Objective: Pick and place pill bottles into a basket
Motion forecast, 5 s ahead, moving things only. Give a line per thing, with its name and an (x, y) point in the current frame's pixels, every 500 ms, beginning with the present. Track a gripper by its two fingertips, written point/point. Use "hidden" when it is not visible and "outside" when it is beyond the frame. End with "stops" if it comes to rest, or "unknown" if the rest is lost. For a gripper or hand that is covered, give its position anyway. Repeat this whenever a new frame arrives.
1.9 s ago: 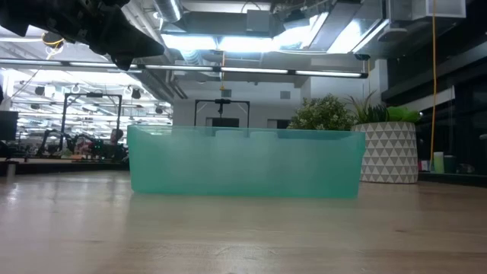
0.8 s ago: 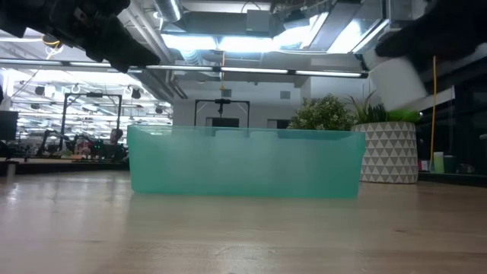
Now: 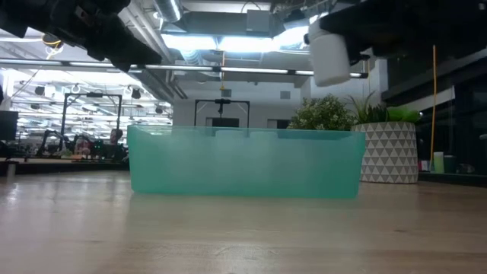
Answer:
white pill bottle: (329, 52) (301, 89) (299, 124) (298, 146) (298, 151) (300, 155) (304, 160) stops
robot's left gripper: (161, 60)/(160, 60) (160, 60)/(160, 60) (160, 60)/(160, 60) (160, 60)/(160, 60) (160, 60)/(160, 60) (160, 60)/(160, 60) (160, 60)/(160, 60) (160, 60)/(160, 60) (160, 60)/(160, 60) (157, 57)/(157, 57) (159, 35)/(159, 35)
robot's right gripper: (320, 22)/(308, 35) (285, 67)/(282, 74) (284, 107)/(282, 110) (281, 125)/(281, 126) (281, 128)/(280, 129) (282, 134)/(282, 136) (281, 127)/(281, 129) (284, 79)/(282, 85) (316, 47)/(316, 48) (337, 35)/(337, 36) (341, 26)/(341, 26)

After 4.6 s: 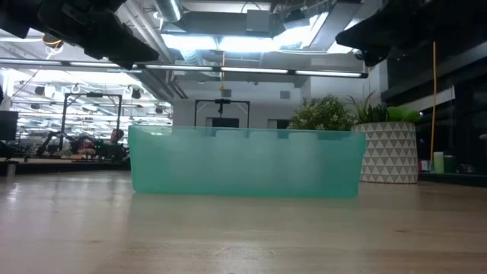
robot's left gripper: (157, 57)/(157, 57) (152, 33)/(152, 33) (129, 27)/(129, 27) (131, 58)/(131, 58) (133, 61)/(133, 61) (135, 66)/(135, 66) (136, 77)/(136, 77) stops
robot's right gripper: (337, 36)/(337, 36) (343, 22)/(342, 23) (368, 20)/(368, 20) (389, 24)/(389, 24) (404, 33)/(404, 33) (396, 57)/(396, 57) (391, 58)/(391, 58) stops

